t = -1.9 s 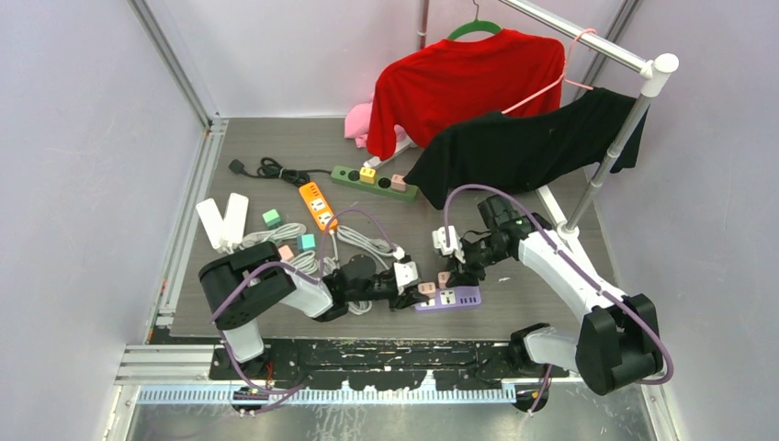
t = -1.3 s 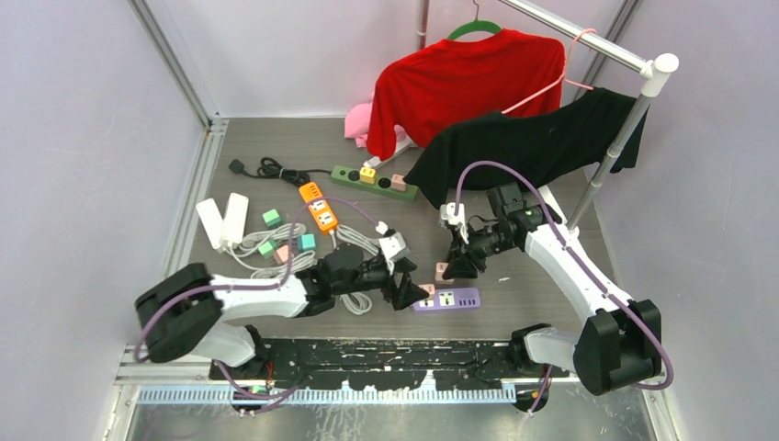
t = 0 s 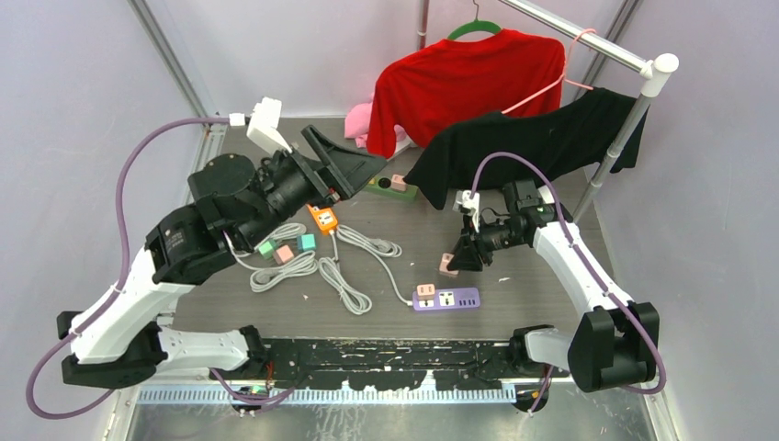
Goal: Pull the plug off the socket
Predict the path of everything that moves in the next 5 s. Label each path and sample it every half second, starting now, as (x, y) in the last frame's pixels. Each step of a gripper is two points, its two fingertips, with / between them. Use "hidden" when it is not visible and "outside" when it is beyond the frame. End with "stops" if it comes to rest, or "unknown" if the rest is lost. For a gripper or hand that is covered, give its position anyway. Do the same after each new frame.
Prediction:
pink cube plug: (448, 264) (434, 245) (430, 238) (432, 240) hidden (422, 241) (358, 236) hidden (296, 245) stops
robot's left gripper: (362, 168)/(385, 159) (371, 253)/(394, 269) (391, 242)/(421, 252) (400, 239)/(429, 247) (414, 240)/(435, 248) (414, 243)/(428, 248) (339, 242)/(352, 239) (287, 245)/(298, 235) (278, 238)/(298, 221) (286, 229)/(305, 213) (344, 230)/(356, 226)
robot's right gripper: (447, 266)/(449, 257) (434, 241)/(437, 239) (426, 234)/(429, 236) (424, 235)/(428, 238) (424, 238)/(428, 241) (423, 237)/(430, 242) (422, 240)/(435, 244) (423, 241)/(436, 244) (423, 242)/(437, 244) (425, 245)/(438, 244) (433, 259)/(441, 240)

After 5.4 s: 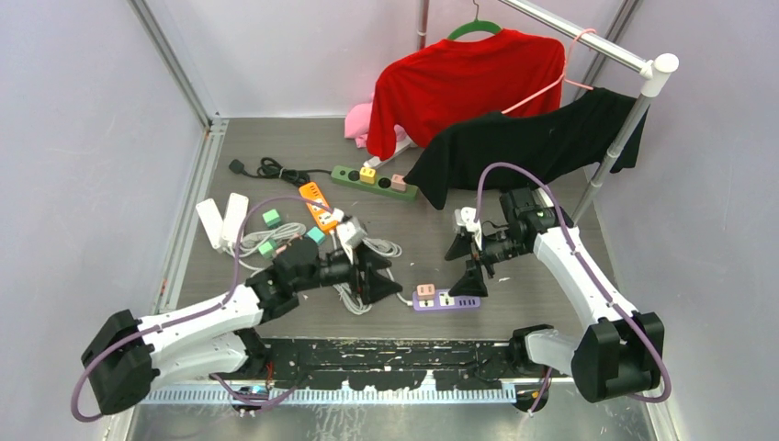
pink cube plug: (426, 291) (426, 291) (426, 291) (425, 290) (425, 283) (425, 278) (425, 277) (423, 274) (424, 274) hidden hidden
robot's left gripper: (391, 263)/(402, 284) (402, 271)/(412, 305) (429, 280)/(432, 306) (434, 287)/(435, 295) (433, 275)/(435, 284) (433, 275)/(435, 283) (434, 272)/(437, 280) (432, 269)/(435, 278) (429, 270)/(431, 279) (434, 268)/(437, 276) (440, 277)/(442, 286)
robot's right gripper: (448, 292)/(444, 259) (454, 297)/(447, 262) (456, 298)/(448, 262) (456, 299)/(448, 264) (455, 301)/(448, 266) (451, 303)/(444, 268) (448, 299)/(442, 275) (446, 296)/(441, 276) (441, 295)/(436, 275) (447, 298)/(442, 279) (449, 302)/(444, 283)

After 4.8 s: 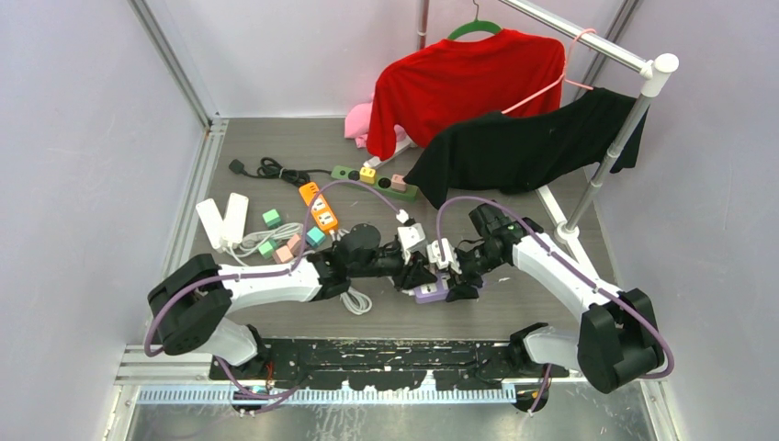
pink cube plug: hidden hidden hidden (425, 274) (397, 259) (318, 235) (294, 218) (290, 213) (290, 196) stops
purple power strip: (448, 289) (448, 290) (449, 291) (451, 289) (453, 285) (453, 285) (453, 285) (453, 285) (459, 279) (489, 254) (528, 229)
robot's left gripper: (434, 267)/(436, 275) (439, 274)/(442, 283) (437, 273)/(441, 282) (434, 268)/(438, 278) (405, 260)/(411, 267) (310, 225)/(316, 222) (291, 214)/(296, 207) (283, 221)/(292, 203) (269, 198)/(282, 174) (288, 168)/(312, 165) (283, 205)/(316, 219)
robot's right gripper: (446, 298)/(441, 278) (449, 301)/(444, 282) (448, 301)/(443, 281) (450, 299)/(445, 280) (451, 298)/(447, 278) (451, 296)/(448, 277) (452, 296)/(448, 277) (452, 296)/(449, 276) (455, 291)/(454, 272) (474, 255)/(483, 239) (517, 234)/(534, 225)

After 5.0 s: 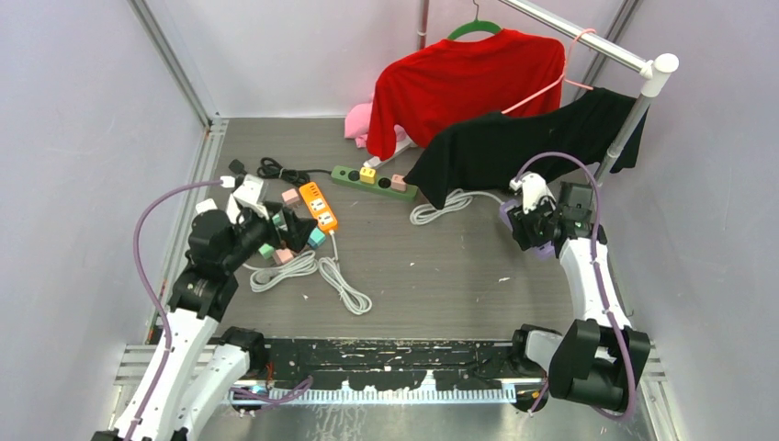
purple power strip: (527, 229) (532, 239) (523, 253) (520, 259) (520, 259) (520, 259) (520, 259) hidden (520, 259) hidden hidden
green power strip: (374, 183) (374, 183) (374, 183) (374, 183) (374, 183) (374, 183) (374, 183) (374, 183) (374, 183) (379, 196) (406, 215)
yellow cube plug: (368, 175) (368, 175) (368, 175) (368, 175) (368, 175) (368, 175) (368, 175) (368, 175) (368, 175) (373, 186) (399, 203)
robot's right gripper: (515, 235)/(532, 225) (516, 249)/(533, 242) (512, 256)/(529, 248) (508, 251)/(526, 241) (477, 260)/(485, 238) (436, 269)/(433, 237) (411, 221)/(418, 191) (402, 205)/(414, 179) (399, 201)/(406, 187) (404, 213)/(411, 201) (429, 233)/(438, 220)

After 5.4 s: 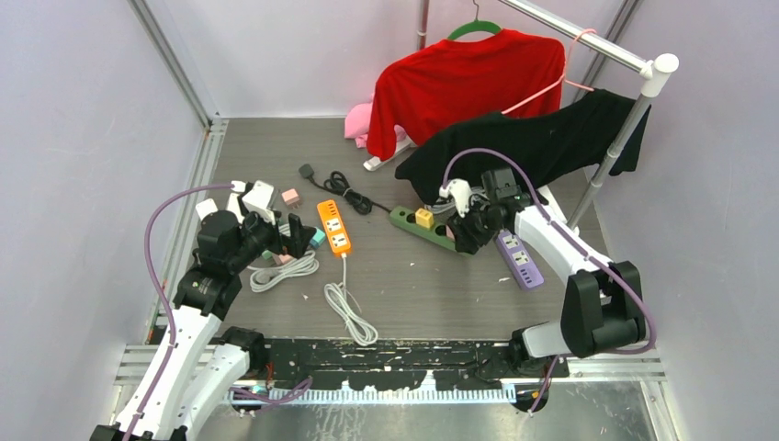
green power strip: (431, 230) (441, 275) (442, 275) (444, 275) (444, 276) (444, 276) (440, 277) (429, 283) stops
yellow cube plug: (424, 218) (438, 268) (439, 269) (439, 269) (440, 270) (440, 270) (437, 271) (423, 278) stops
pink cube plug: (453, 231) hidden hidden hidden hidden (473, 285) hidden (458, 283) stops
robot's left gripper: (282, 214)/(315, 228) (285, 214)/(317, 229) (326, 227)/(345, 255) (382, 251)/(392, 282) (426, 256)/(428, 293) (444, 262)/(442, 283) (444, 267)/(444, 273) (422, 274)/(423, 282) (422, 274)/(423, 281) (422, 276)/(424, 284) (417, 277)/(420, 298)
robot's right gripper: (457, 249)/(466, 236) (476, 295)/(480, 279) (472, 283)/(478, 250) (453, 273)/(459, 239) (461, 283)/(469, 248) (466, 276)/(476, 243) (463, 277)/(474, 244) (462, 286)/(465, 253) (459, 294)/(458, 266) (454, 287)/(452, 275) (454, 287)/(452, 276)

